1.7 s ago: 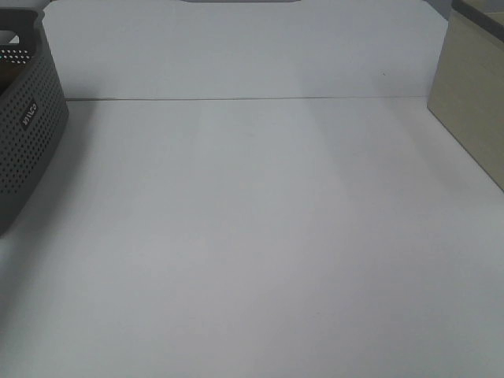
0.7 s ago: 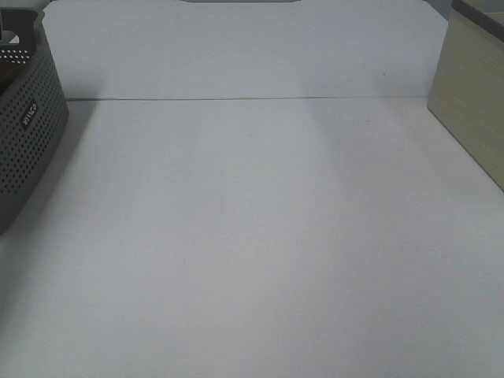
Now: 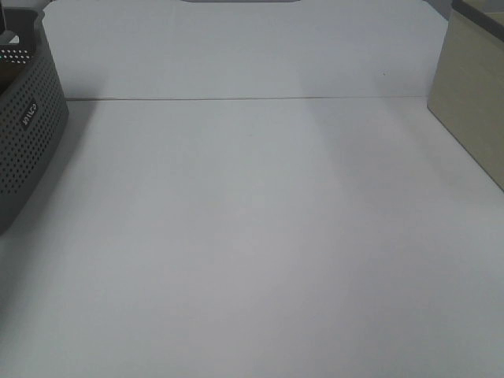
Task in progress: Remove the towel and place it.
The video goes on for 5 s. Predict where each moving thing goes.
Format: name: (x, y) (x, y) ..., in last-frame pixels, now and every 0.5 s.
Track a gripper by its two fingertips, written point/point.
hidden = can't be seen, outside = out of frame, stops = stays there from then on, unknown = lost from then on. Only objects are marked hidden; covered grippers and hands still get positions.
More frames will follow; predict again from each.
brown towel: (6, 79) (6, 78) (8, 68) (25, 41) (72, 41) (83, 47) (103, 48) (106, 51) (109, 50) (120, 43) (137, 40)
right gripper: outside outside outside outside (413, 139)/(452, 90) (318, 86)/(339, 56) (239, 45)/(251, 21) (173, 67)/(189, 35) (169, 89)/(190, 58) (187, 63)/(199, 46) (203, 41)/(206, 35)

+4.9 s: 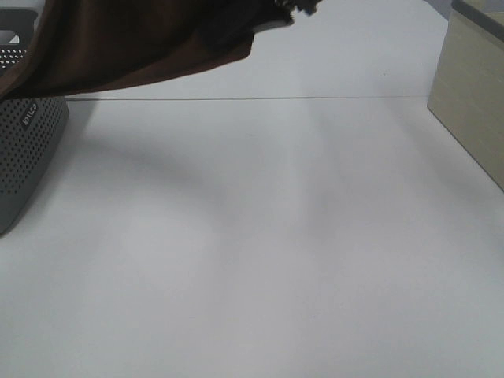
brown towel: (130, 38) (181, 55) (232, 71) (261, 77) (247, 60) (238, 50) (238, 53) (238, 56) (229, 61) (219, 72) (224, 100)

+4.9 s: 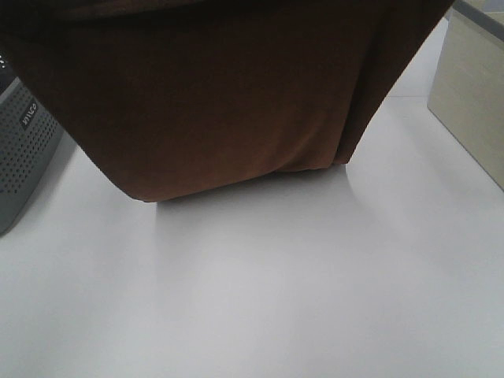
brown towel: (220, 91) (248, 162) (253, 224) (258, 248) (260, 254) (261, 260) (261, 264) stops
left gripper: (46, 33)/(54, 28) (40, 166)/(48, 161) (33, 291)/(41, 287) outside outside outside outside outside (122, 209)/(182, 229) (107, 134)/(160, 135) (122, 141)/(171, 142)
right gripper: outside (440, 104)/(447, 109) (445, 262)/(453, 266) (476, 361)/(485, 365) outside outside outside (443, 354)/(502, 343) (442, 170)/(502, 169) (380, 110)/(429, 117) (349, 118)/(389, 125)

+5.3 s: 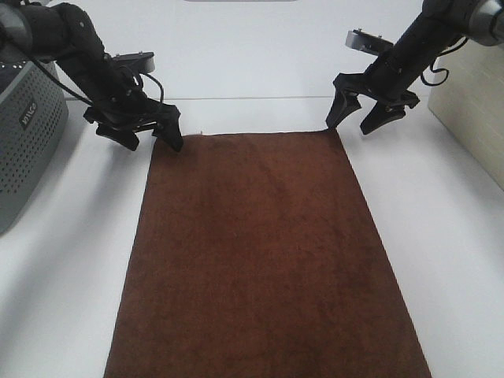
brown towel: (261, 264) (261, 264) (261, 264) (261, 264) (261, 264) (257, 260) (260, 246) (260, 241) (261, 244) stops
left gripper: (134, 150)/(179, 150) (138, 153)/(182, 153) (143, 153)/(187, 151) (164, 151)/(193, 150) (176, 151)/(181, 149) (176, 135)/(180, 133) (175, 102)/(180, 99) (174, 91)/(180, 88) (178, 99)/(184, 97) (181, 103)/(186, 101) (181, 104)/(186, 101)
right gripper: (330, 128)/(365, 134) (324, 132)/(358, 140) (320, 134)/(354, 141) (306, 137)/(335, 140) (318, 141)/(322, 143) (317, 131)/(321, 133) (317, 96)/(321, 98) (317, 84)/(321, 86) (317, 88)/(321, 90) (317, 91)/(320, 93) (317, 97)/(320, 100)

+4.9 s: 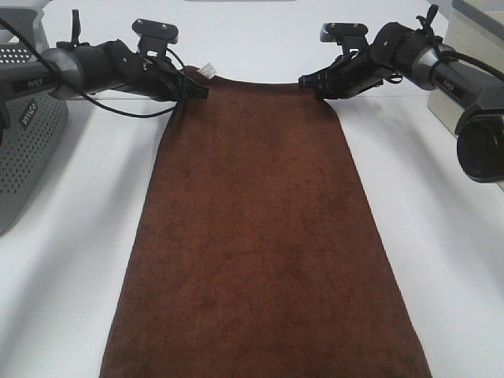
left gripper: (180, 101)/(186, 98) (181, 111)/(187, 109) (180, 110)/(188, 107) (175, 104)/(194, 102) (170, 52)/(190, 54) (53, 16)/(101, 19) outside outside outside outside outside
right gripper: (317, 98)/(320, 100) (317, 96)/(320, 98) (316, 95)/(321, 98) (310, 88)/(328, 90) (316, 37)/(356, 35) outside outside outside outside outside outside

